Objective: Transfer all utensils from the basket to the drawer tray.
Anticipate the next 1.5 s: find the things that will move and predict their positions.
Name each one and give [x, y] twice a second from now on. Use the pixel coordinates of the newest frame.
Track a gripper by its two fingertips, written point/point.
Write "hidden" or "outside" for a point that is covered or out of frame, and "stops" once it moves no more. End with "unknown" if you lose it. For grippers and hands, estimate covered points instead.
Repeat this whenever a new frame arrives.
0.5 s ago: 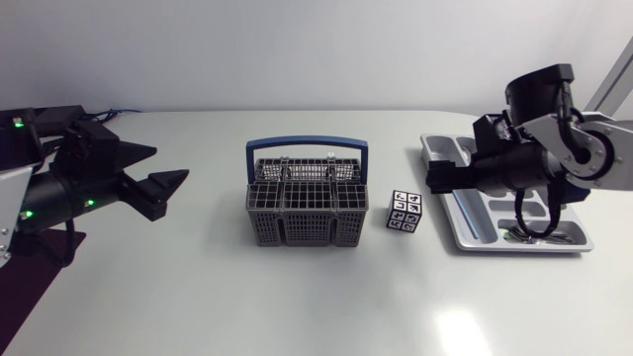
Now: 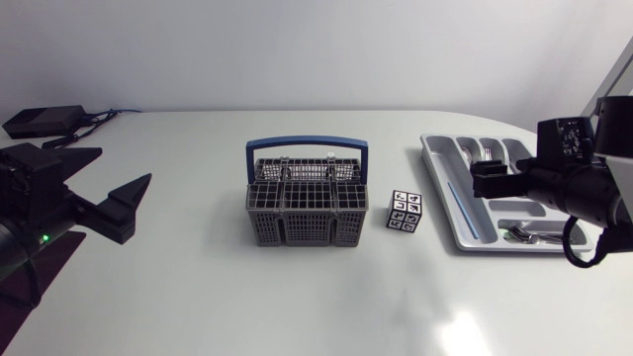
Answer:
robot's left gripper: [101, 147]/[154, 175] [79, 164]/[139, 188] [79, 203]/[137, 213] [77, 216]/[133, 219]
robot's right gripper: [467, 170]/[516, 167] [493, 178]/[549, 172] [504, 194]/[563, 190] [509, 202]/[571, 199]

